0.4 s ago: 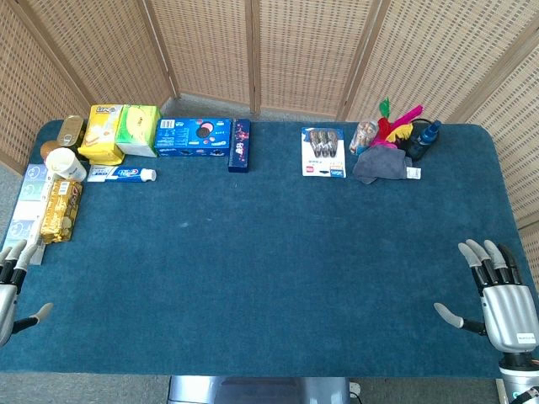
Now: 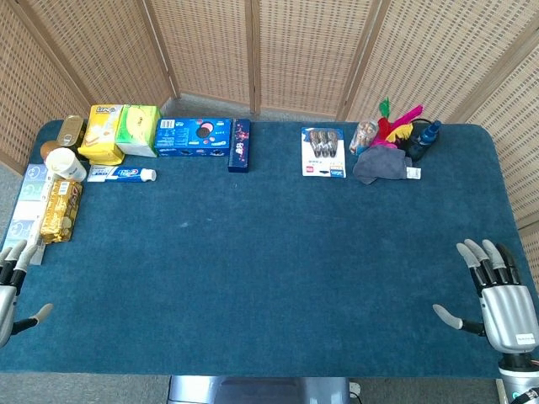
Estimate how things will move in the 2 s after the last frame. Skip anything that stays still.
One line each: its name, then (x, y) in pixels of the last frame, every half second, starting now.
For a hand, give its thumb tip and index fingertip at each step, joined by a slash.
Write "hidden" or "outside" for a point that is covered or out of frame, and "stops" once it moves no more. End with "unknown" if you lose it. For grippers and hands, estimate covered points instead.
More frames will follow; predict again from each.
left robot hand: (51, 306)/(35, 245) (49, 304)/(32, 245) (50, 300)/(33, 242) (49, 296)/(31, 238) (47, 293)/(28, 235)
right robot hand: (435, 306)/(459, 245) (423, 311)/(437, 245) (382, 318)/(360, 266) (322, 331)/(286, 300) (280, 351)/(245, 334)

